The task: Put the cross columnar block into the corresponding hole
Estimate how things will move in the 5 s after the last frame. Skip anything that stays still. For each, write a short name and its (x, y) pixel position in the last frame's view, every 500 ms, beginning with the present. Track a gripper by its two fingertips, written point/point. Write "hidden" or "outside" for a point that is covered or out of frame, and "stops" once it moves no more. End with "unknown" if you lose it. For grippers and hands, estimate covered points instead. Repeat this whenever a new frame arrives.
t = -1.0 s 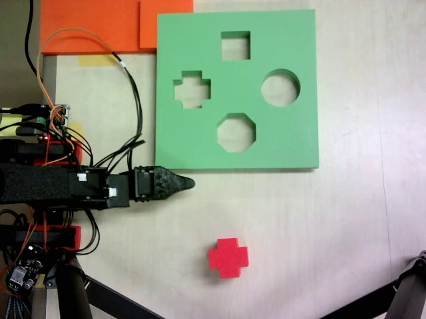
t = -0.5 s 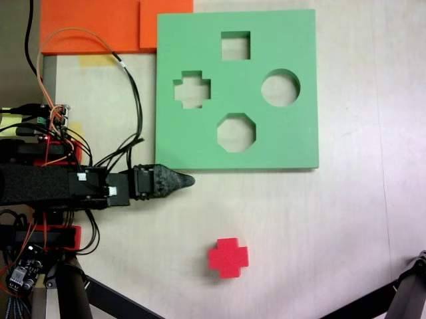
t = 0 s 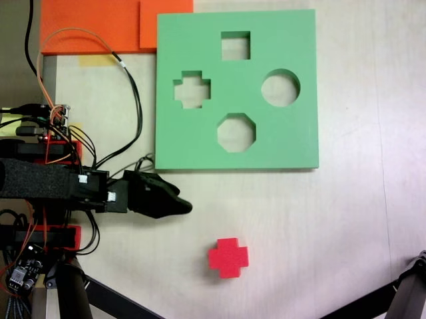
red cross-shaped block: (228, 258) (228, 258) (228, 258) (229, 258) (230, 258) (230, 258) (230, 257) (220, 230) (199, 150) (188, 98) (186, 81)
gripper: (190, 207)/(177, 194) (149, 224)/(151, 205) (180, 277)/(181, 232) (226, 283)/(220, 240) (228, 282)/(223, 239) (213, 288)/(222, 246) (226, 283)/(230, 241) (215, 263)/(215, 227) (182, 161)/(180, 125) (187, 102)/(184, 68) (182, 99)/(179, 65)

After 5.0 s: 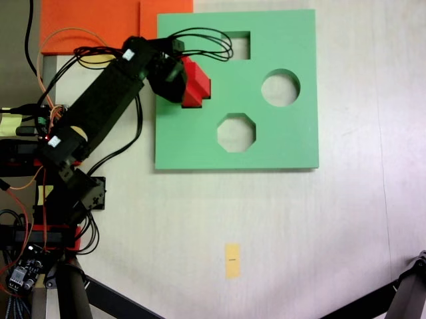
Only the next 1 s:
gripper: (182, 99)/(179, 65) (199, 106)/(189, 68) (210, 150)/(188, 139)

